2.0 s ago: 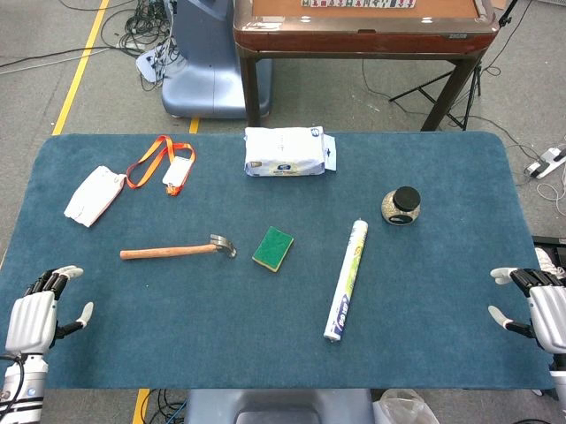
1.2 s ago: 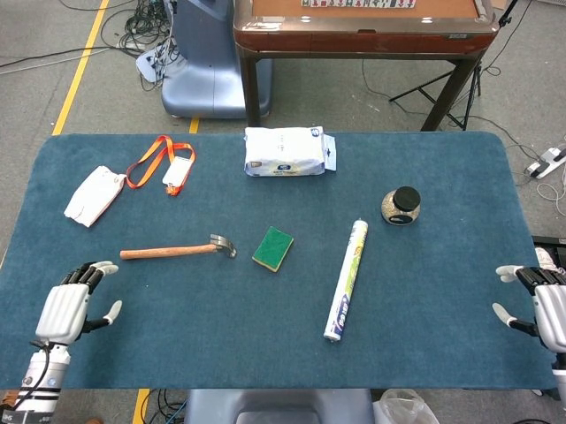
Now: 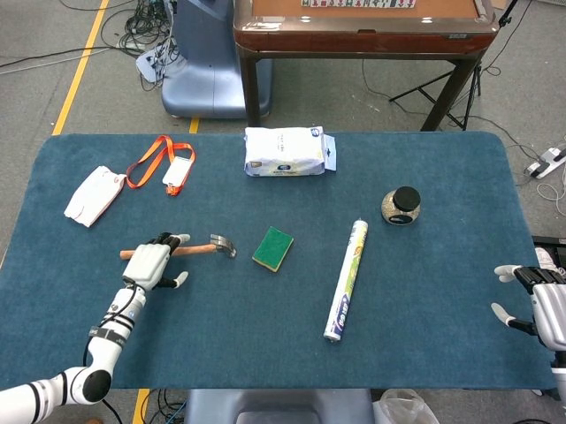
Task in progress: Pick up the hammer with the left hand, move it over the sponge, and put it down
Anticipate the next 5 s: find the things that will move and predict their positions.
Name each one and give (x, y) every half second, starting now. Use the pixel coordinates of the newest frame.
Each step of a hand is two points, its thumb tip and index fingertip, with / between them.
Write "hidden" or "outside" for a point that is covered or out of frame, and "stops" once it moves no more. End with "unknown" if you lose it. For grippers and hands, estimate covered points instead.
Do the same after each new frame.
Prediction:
wooden-handled claw hammer: (183, 250) (183, 250) (183, 250) (183, 250) (183, 250) (183, 250) (182, 250) (181, 245) (189, 242) (204, 241) (215, 244)
left robot hand: (187, 273)/(189, 237) (186, 263)/(188, 232) (190, 263)/(191, 239) (192, 262)/(193, 242) (192, 259)/(194, 244) (192, 257)/(194, 245) (193, 254)/(193, 243) (194, 248)/(195, 236) (203, 244)/(205, 232) (217, 245)/(220, 233) (228, 250)/(234, 238)

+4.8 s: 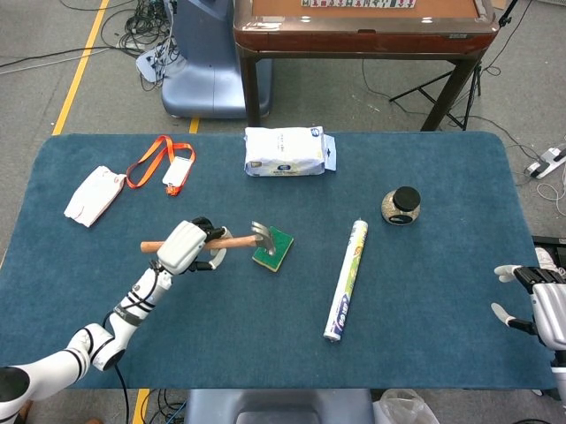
wooden-handled claw hammer: (212, 243) (218, 246) (219, 239) (220, 243) (221, 245) (220, 244) (207, 240) (187, 238) (182, 242) stops
left robot hand: (225, 248)/(230, 237) (232, 252)/(238, 240) (234, 246)/(239, 235) (236, 249)/(241, 238) (237, 251)/(242, 240) (236, 249)/(241, 238) (223, 244)/(227, 233) (203, 242)/(206, 231) (187, 244)/(191, 217) (164, 257)/(166, 220) (96, 278)/(87, 239)
right robot hand: (492, 304)/(494, 270) (491, 304)/(493, 270) (490, 303)/(492, 270) (490, 303)/(492, 269) (490, 303)/(492, 269) (490, 303)/(492, 269) (490, 303)/(492, 269) (489, 304)/(491, 270) (490, 304)/(491, 270) (487, 306)/(489, 271) (478, 307)/(477, 273)

